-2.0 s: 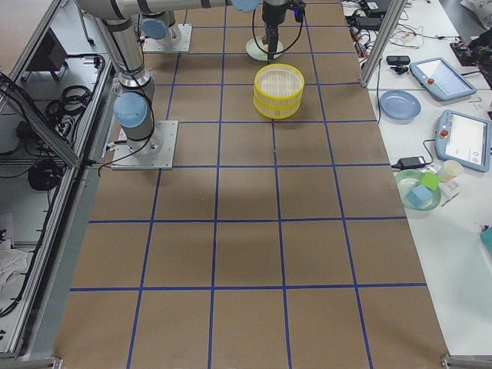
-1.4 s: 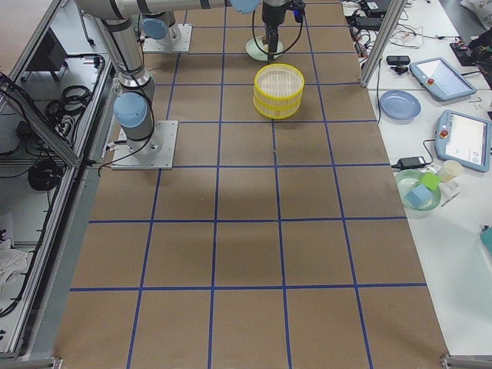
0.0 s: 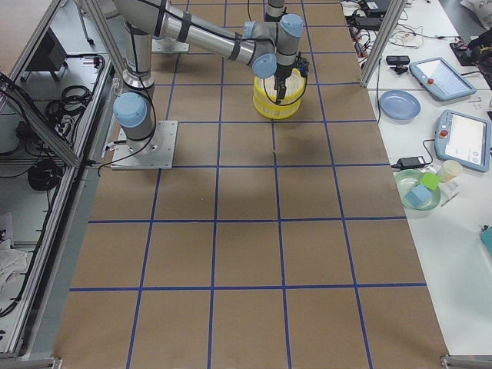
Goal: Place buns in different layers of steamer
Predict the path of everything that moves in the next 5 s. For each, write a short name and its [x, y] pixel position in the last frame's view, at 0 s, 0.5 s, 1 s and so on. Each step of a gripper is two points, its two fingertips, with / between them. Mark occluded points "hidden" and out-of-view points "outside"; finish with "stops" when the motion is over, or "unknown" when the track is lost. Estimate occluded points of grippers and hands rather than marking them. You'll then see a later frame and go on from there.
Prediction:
yellow upper steamer layer: [279, 85] [278, 84] [277, 82] [279, 80] [280, 95] [280, 111] [280, 121] [280, 121] [280, 118] [281, 109] [279, 98]
robot's left gripper: [264, 43]/[267, 52] [267, 46]/[268, 54] [268, 51]/[268, 51] [274, 43]/[274, 44] [277, 45]/[277, 45] [274, 67]/[274, 68] [269, 83]/[269, 84] [265, 80]/[271, 86] [266, 75]/[273, 83] [275, 58]/[280, 66] [277, 34]/[278, 44]
robot's right gripper: [276, 90]/[278, 103] [277, 99]/[277, 104] [278, 98]/[279, 99] [282, 99]/[282, 100] [285, 126]/[285, 127] [283, 136]/[283, 138] [282, 136]/[282, 138] [282, 136]/[282, 138] [282, 136]/[282, 137] [282, 127]/[282, 128] [280, 101]/[280, 103]

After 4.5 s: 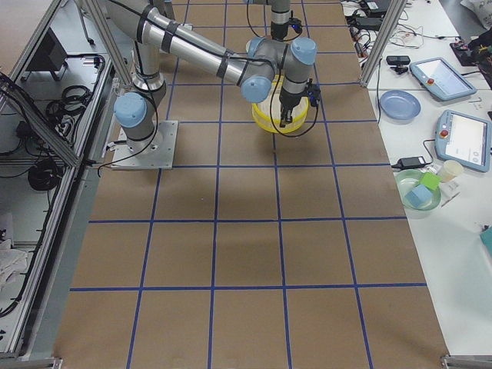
yellow upper steamer layer: [281, 108] [279, 98] [278, 87] stops
brown bun: hidden hidden hidden hidden hidden hidden hidden [268, 41] [272, 42] [276, 43] [275, 55]
robot's left gripper: [275, 56]/[280, 65] [277, 33]/[278, 43] [270, 32]/[270, 42] [267, 35]/[267, 45] [267, 36]/[267, 46] [267, 34]/[267, 44] [268, 35]/[267, 43] [269, 39]/[269, 41] [276, 33]/[276, 34] [278, 39]/[279, 40] [277, 58]/[277, 59]
robot's right gripper: [282, 126]/[282, 127] [279, 101]/[279, 102] [278, 97]/[278, 98] [278, 100]/[278, 101] [276, 101]/[276, 102] [276, 97]/[276, 104] [283, 66]/[283, 80] [273, 40]/[274, 55] [258, 41]/[259, 56] stops

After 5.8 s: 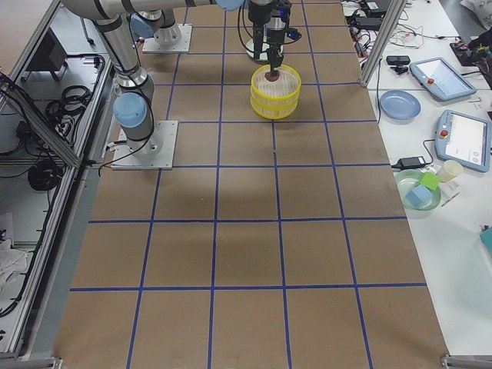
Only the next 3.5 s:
robot's left gripper: [274, 74]/[275, 75] [272, 71]/[277, 75] [274, 65]/[279, 70] [279, 40]/[282, 46] [271, 3]/[271, 10] outside outside outside
robot's right gripper: [257, 45]/[257, 59] [258, 45]/[258, 59] [261, 45]/[262, 60] [272, 56]/[273, 70] [278, 65]/[280, 79] [272, 48]/[274, 63] [264, 39]/[266, 54] [263, 40]/[265, 55]

